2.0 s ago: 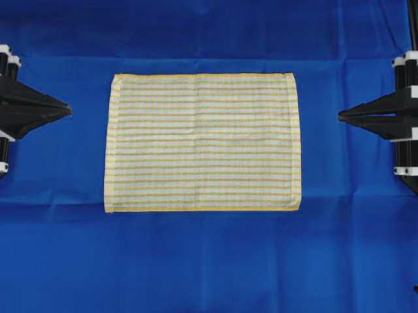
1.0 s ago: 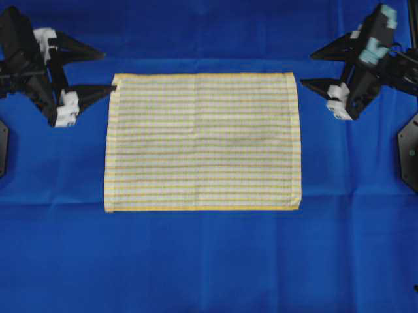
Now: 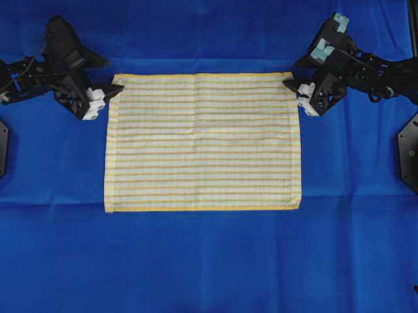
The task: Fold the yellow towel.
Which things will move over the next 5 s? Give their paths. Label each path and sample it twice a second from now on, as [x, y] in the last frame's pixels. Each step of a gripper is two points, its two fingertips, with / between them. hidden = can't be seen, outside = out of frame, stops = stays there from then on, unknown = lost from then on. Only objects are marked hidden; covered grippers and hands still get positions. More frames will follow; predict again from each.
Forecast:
yellow striped towel: [202, 142] [203, 138] [203, 133] [203, 131] [203, 147] [202, 163] stops
robot's left gripper: [110, 64]/[127, 91] [121, 74]/[125, 80] [120, 72]/[122, 76] [120, 65]/[122, 69] [127, 111]/[128, 116] [117, 166]/[117, 171] [120, 179]/[120, 183] [117, 173]/[116, 189] [121, 143]/[122, 173] [123, 126]/[128, 153] [119, 129]/[124, 150]
robot's right gripper: [286, 86]/[303, 66] [292, 78]/[296, 74] [291, 76]/[295, 72] [292, 71]/[296, 67] [293, 108]/[296, 103] [296, 160]/[297, 154] [299, 175]/[299, 169] [297, 188]/[299, 171] [292, 182]/[297, 146] [292, 146]/[305, 116] [293, 143]/[301, 124]

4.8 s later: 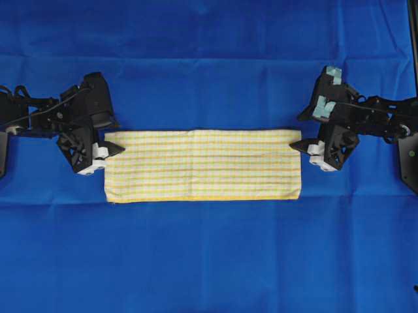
yellow striped towel: [202, 165] [201, 164] [204, 156] [211, 137] [218, 118] [226, 106] [233, 105] [241, 103] [234, 105] [219, 111] [213, 116]
robot's left gripper: [120, 126]/[126, 153] [118, 139]/[119, 142] [122, 131]/[123, 134] [121, 117]/[121, 121] [141, 150]/[142, 154] [199, 176]/[200, 181] [246, 193]/[247, 197] [258, 195]/[258, 199] [249, 195]/[249, 199] [214, 197]/[214, 201] [204, 197]/[204, 201]
robot's right gripper: [292, 149]/[305, 119] [297, 137]/[299, 133] [298, 134]/[300, 130] [310, 124]/[311, 119] [294, 72]/[296, 68] [262, 15]/[266, 11] outside outside outside [208, 6]/[211, 2] [198, 17]/[201, 13]

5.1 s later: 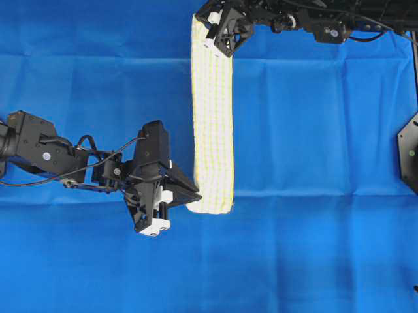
yellow striped towel: [213, 117] [203, 120] [197, 122] [197, 122] [197, 122] [197, 122] [197, 122] [197, 120] [197, 116] [198, 117] [198, 133]
robot's left gripper: [204, 195]/[204, 200] [188, 180]/[191, 211] [156, 155]/[158, 188] [150, 75]/[159, 109] [151, 50]/[165, 84] [165, 21]/[184, 51] [163, 17]/[183, 44] [175, 32]/[176, 35] [174, 29]/[176, 32] [173, 26]/[175, 29] [176, 79]/[177, 82]
robot's right gripper: [198, 19]/[201, 15] [187, 36]/[206, 9] [219, 37]/[237, 9] [241, 59]/[258, 30] [235, 54]/[255, 24] [225, 44]/[248, 21] [221, 44]/[245, 25] [228, 39]/[232, 36] [226, 36]/[231, 33] [226, 31]/[230, 28] [221, 72]/[224, 67]

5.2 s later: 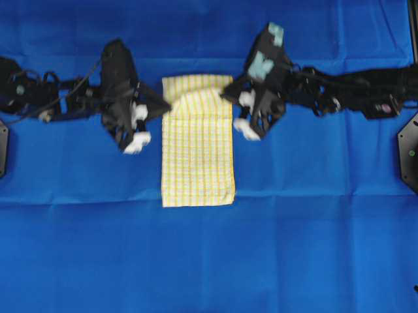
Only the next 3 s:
yellow striped towel: [198, 142] [197, 155] stops
robot's left gripper: [174, 108]/[175, 111] [167, 175]/[168, 178] [166, 184]/[166, 188] [166, 185]/[166, 189] [163, 173]/[164, 202] [138, 164]/[134, 196] [82, 146]/[72, 182]
robot's right gripper: [222, 98]/[226, 93] [227, 155]/[229, 149] [228, 166]/[230, 160] [228, 174]/[230, 168] [225, 199]/[233, 164] [265, 186]/[267, 147] [328, 175]/[325, 135]

